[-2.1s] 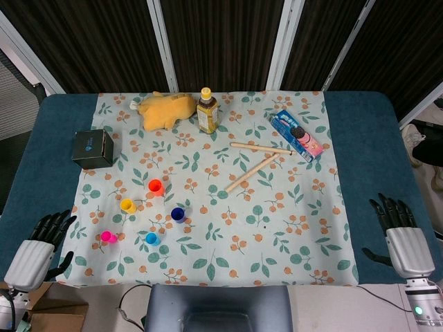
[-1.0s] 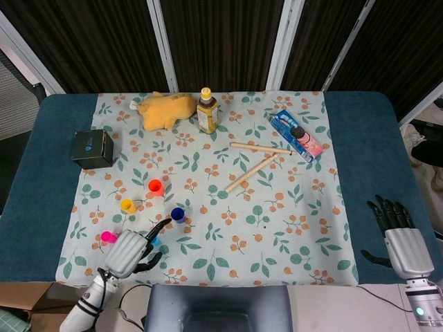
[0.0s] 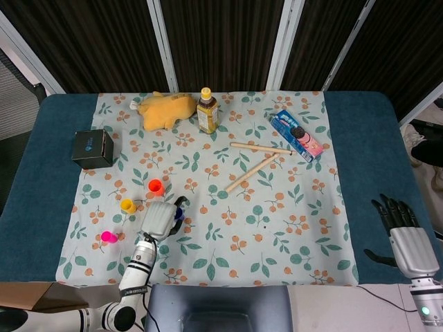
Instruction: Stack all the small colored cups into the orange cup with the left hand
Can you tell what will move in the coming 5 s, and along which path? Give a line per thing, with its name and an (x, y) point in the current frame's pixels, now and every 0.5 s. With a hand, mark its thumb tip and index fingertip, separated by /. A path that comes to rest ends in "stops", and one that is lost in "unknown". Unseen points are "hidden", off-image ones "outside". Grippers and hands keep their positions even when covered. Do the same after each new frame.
dark blue cup: (179, 215) (177, 214) (175, 211) (168, 191) (158, 183) (156, 184) stops
yellow cup: (128, 206) (128, 206) (128, 206) (128, 206) hidden hidden hidden (128, 206) (128, 205) (135, 190) (151, 184)
left robot hand: (181, 220)/(187, 200) (175, 221)/(181, 202) (173, 217)/(176, 202) (167, 198)/(169, 182) (156, 190)/(159, 173) (153, 193)/(156, 170) (144, 203)/(149, 175) (131, 210)/(135, 190) (127, 212)/(130, 196) (134, 196)/(136, 182) (151, 191)/(152, 176)
right robot hand: (365, 250)/(372, 201) (365, 251)/(372, 201) (365, 252)/(373, 201) (366, 251)/(374, 201) (365, 253)/(373, 202) (364, 254)/(369, 204) (361, 256)/(366, 206) stops

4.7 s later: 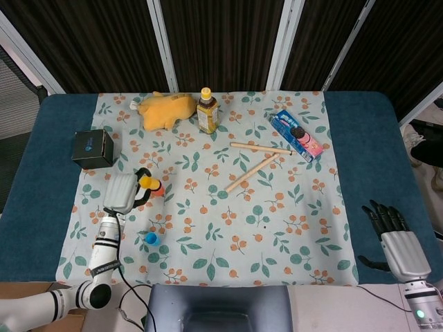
light blue cup: (152, 239) (152, 239) (152, 239) (152, 239) (152, 239) (152, 239) (152, 238) (155, 221) (163, 193) (163, 179) (154, 181)
left robot hand: (149, 190)/(150, 175) (152, 192)/(154, 177) (156, 200)/(159, 178) (153, 231)/(160, 197) (145, 258)/(155, 225) (148, 252)/(156, 228) (148, 247)/(154, 231) (152, 228)/(155, 214) (161, 199)/(163, 186) (161, 186)/(162, 172) (151, 188)/(153, 174)

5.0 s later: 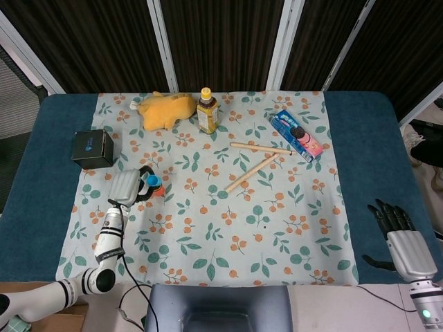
pink cup: hidden hidden (109, 237) (109, 237) (109, 237) (109, 237) (109, 236) (119, 207) (145, 190) (158, 181) (155, 183)
left robot hand: (151, 188)/(153, 174) (152, 192)/(154, 172) (136, 214)/(137, 178) (112, 239)/(116, 207) (110, 243)/(116, 218) (109, 243)/(113, 228) (109, 242)/(111, 230) (120, 212)/(122, 201) (146, 196)/(148, 185) (160, 187)/(161, 175) (156, 189)/(157, 173)
right robot hand: (363, 256)/(368, 205) (361, 257)/(366, 207) (358, 259)/(361, 209) (354, 263)/(355, 212) (354, 264)/(354, 212) (354, 263)/(355, 212) (354, 263)/(356, 212) (354, 263)/(356, 212) (358, 260)/(361, 209) (360, 258)/(365, 207) (361, 257)/(366, 206)

